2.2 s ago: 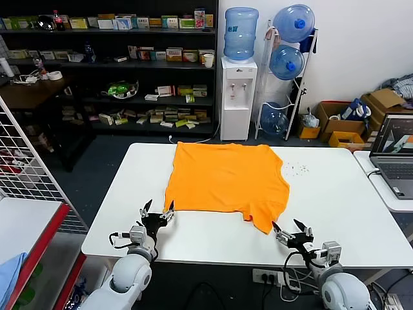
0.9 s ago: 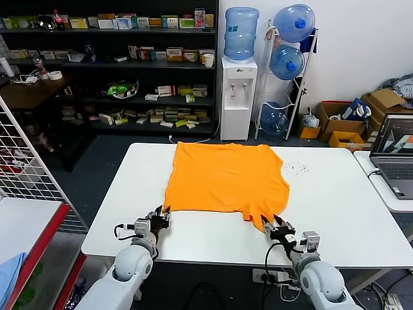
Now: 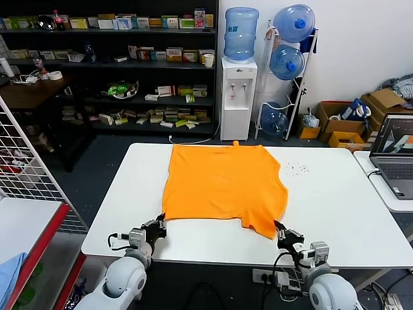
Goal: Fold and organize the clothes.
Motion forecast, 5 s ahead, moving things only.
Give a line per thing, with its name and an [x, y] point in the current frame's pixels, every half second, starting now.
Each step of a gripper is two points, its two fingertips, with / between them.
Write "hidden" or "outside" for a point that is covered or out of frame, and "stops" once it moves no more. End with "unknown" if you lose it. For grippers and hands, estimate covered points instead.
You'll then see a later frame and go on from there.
orange T-shirt: [225, 187] [226, 200] [228, 202] [230, 189] [229, 187] [229, 187] [229, 187] [229, 187] [229, 187] [229, 188] [229, 194]
robot's left gripper: [163, 213]/[165, 214] [159, 226]/[160, 226] [161, 222]/[162, 222] [160, 206]/[161, 207] [164, 201]/[165, 201] [160, 197]/[168, 199] [153, 205]/[174, 210] [153, 213]/[175, 216] [155, 210]/[173, 213] [163, 216]/[168, 217] [163, 220]/[165, 220]
robot's right gripper: [279, 224]/[277, 224] [292, 239]/[290, 239] [293, 225]/[291, 226] [294, 202]/[293, 203] [286, 192]/[284, 193] [289, 189]/[281, 191] [303, 206]/[282, 212] [302, 219]/[283, 226] [296, 217]/[287, 220] [294, 219]/[292, 219] [301, 225]/[299, 225]

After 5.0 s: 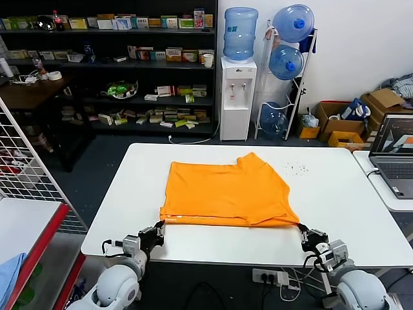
orange T-shirt: [229, 194] [228, 207] [228, 212] [228, 212] [228, 212] [227, 212] [226, 212] [225, 212] [225, 213] [224, 217] [223, 226]
robot's left gripper: [163, 220]/[165, 220] [157, 237]/[159, 238] [153, 242]/[164, 245] [148, 218]/[171, 224] [156, 187]/[177, 191] [157, 173]/[177, 175] [158, 178]/[176, 180] [164, 184]/[172, 185] [167, 185]/[168, 185] [160, 184]/[161, 184] [155, 213]/[157, 213]
robot's right gripper: [301, 225]/[299, 225] [302, 244]/[300, 245] [311, 245]/[300, 248] [314, 212]/[290, 216] [299, 181]/[279, 183] [286, 176]/[267, 176] [271, 176]/[258, 177] [262, 179]/[260, 179] [263, 174]/[261, 174] [278, 187]/[276, 187] [283, 220]/[281, 220]

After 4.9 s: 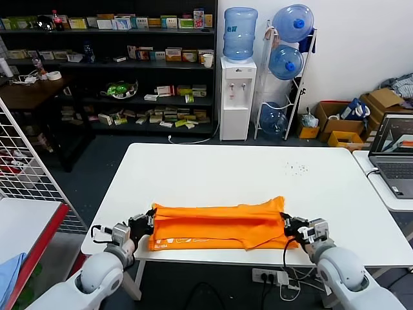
orange T-shirt: [223, 226] [223, 228] [223, 229] [218, 228] [196, 223] [174, 218] [188, 221] [199, 223] stops
robot's left gripper: [156, 206]/[157, 206] [152, 224]/[161, 227] [145, 228]/[166, 231] [156, 231]/[164, 232] [143, 220]/[145, 220] [111, 201]/[113, 201] [154, 209]/[156, 209] [199, 209]/[201, 209] [218, 209]/[228, 212] [207, 205]/[230, 211] [179, 213]/[200, 220]
robot's right gripper: [283, 215]/[281, 215] [286, 228]/[279, 231] [291, 230]/[270, 237] [291, 234]/[267, 242] [292, 225]/[268, 232] [291, 218]/[267, 224] [298, 214]/[273, 219] [300, 214]/[276, 219] [298, 214]/[273, 219] [296, 214]/[271, 219] [291, 215]/[267, 221]

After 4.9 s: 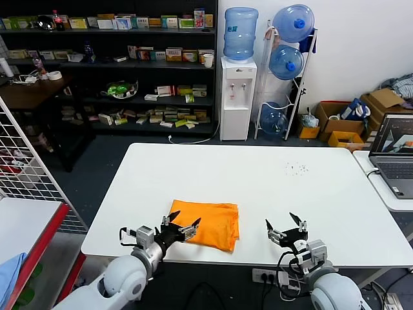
orange T-shirt: [201, 224] [202, 224] [202, 224] [197, 223] [175, 217] [119, 203] [87, 197] [79, 198] [104, 205] [136, 205] [182, 206]
robot's left gripper: [183, 212]/[205, 220] [165, 211]/[185, 216] [163, 215]/[181, 218] [174, 216]/[181, 217] [156, 208]/[157, 209] [100, 194]/[101, 194] [60, 171]/[62, 172] [68, 177]/[70, 178] [113, 193]/[115, 193] [157, 200]/[158, 200] [212, 204]/[213, 203]
robot's right gripper: [292, 214]/[268, 220] [290, 217]/[266, 224] [288, 216]/[264, 224] [288, 216]/[264, 224] [285, 213]/[261, 220] [278, 207]/[255, 215] [273, 207]/[250, 215] [271, 212]/[248, 220] [273, 212]/[250, 220] [278, 208]/[255, 218] [293, 205]/[270, 214]

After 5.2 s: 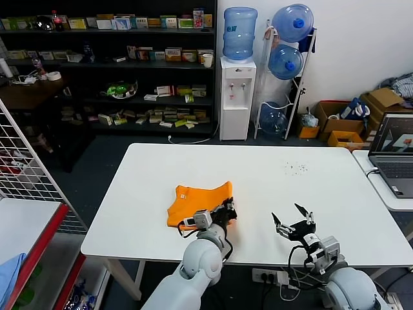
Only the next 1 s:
robot's left gripper: [227, 201]/[229, 200] [211, 189]/[227, 189] [164, 197]/[187, 204]
robot's right gripper: [297, 205]/[273, 214] [299, 202]/[275, 210] [302, 197]/[278, 203]

